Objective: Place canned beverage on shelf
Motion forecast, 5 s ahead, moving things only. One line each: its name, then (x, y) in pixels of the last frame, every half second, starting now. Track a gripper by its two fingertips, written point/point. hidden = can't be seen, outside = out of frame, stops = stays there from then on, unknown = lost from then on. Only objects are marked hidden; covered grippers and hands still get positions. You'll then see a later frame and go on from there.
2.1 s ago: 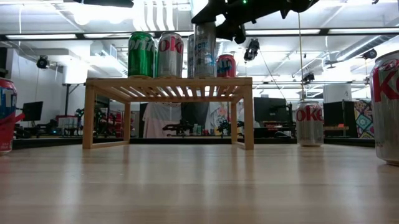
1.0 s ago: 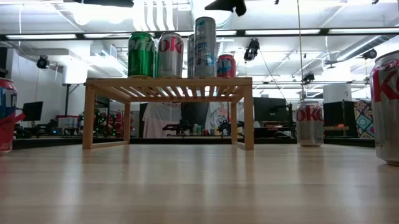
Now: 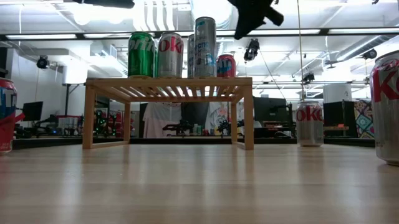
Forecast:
tall slim silver can: (205, 49) (205, 49) (205, 49) (205, 49) (203, 49) (199, 49) (196, 49) stops
robot's right gripper: (236, 39)/(236, 39) (217, 36)/(217, 36) (222, 41)/(222, 41) (226, 56)/(227, 56) (218, 60)/(218, 60) (211, 65)/(211, 65) (212, 61)/(212, 61) (222, 38)/(222, 38) (200, 1)/(200, 1) (193, 0)/(193, 0) (190, 12)/(190, 12)

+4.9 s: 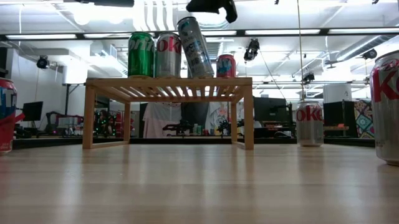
tall slim silver can: (195, 49) (195, 49) (196, 49) (198, 48) (200, 48) (201, 48) (202, 48) (206, 49) stops
robot's left gripper: (132, 5)/(132, 4) (132, 5)/(132, 4) (132, 5)/(132, 4) (132, 5)/(132, 4) (132, 5)/(132, 4) (132, 5)/(132, 4) (132, 5)/(132, 4) outside outside (185, 4)/outside (192, 15)/(211, 12)
robot's right gripper: (189, 11)/(189, 11) (192, 17)/(192, 17) (194, 18)/(195, 18) (199, 19)/(200, 20) (200, 20)/(201, 20) (204, 20)/(204, 20) (204, 19)/(204, 19) (211, 5)/(211, 5) outside outside (234, 9)/(234, 9)

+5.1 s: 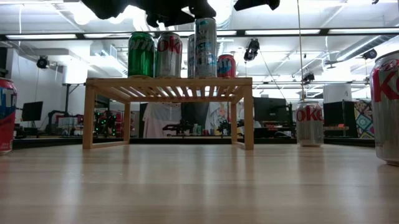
robot's left gripper: (192, 17)/(212, 13) (194, 26)/(214, 21) (191, 6)/outside outside outside outside outside outside stops
robot's right gripper: (234, 9)/(235, 9) (234, 9)/(235, 9) (230, 7)/(230, 8) (217, 6)/(217, 6) (211, 22)/(211, 22) (211, 23)/(211, 23) (214, 25)/(214, 25) (212, 23)/(219, 28) (210, 27)/(225, 33) (204, 40)/(219, 44) (201, 42)/(216, 46)

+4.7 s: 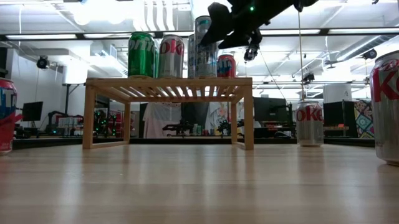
tall slim silver can: (205, 48) (205, 48) (204, 48) (203, 46) (200, 42) (196, 43) (197, 44) (197, 45) stops
robot's right gripper: (203, 44)/(219, 47) (198, 42)/(213, 47) (197, 49)/(209, 52) (196, 45)/(207, 48) (194, 39)/(205, 44) (190, 40)/(200, 45) (191, 43)/(202, 47) (191, 44)/(202, 47) (190, 49)/(200, 53) (189, 51)/(202, 55) (191, 41)/(206, 46)

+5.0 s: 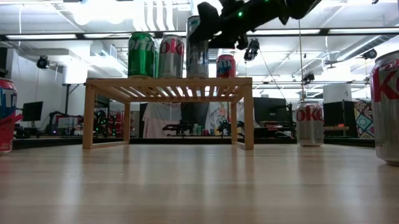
robot's left gripper: outside outside outside (160, 0)/(160, 0) (166, 5)/(166, 5) (168, 22)/(168, 22) (171, 29)/(171, 29) (171, 31)/(171, 31) (169, 33)/(169, 33) (171, 35)/(171, 35) (172, 27)/(172, 27)
robot's right gripper: (191, 41)/(206, 46) (197, 6)/(211, 17) outside outside/(234, 1) outside/(236, 5) outside/(236, 8) outside/(237, 9) outside/(237, 9) outside/(237, 12) stops

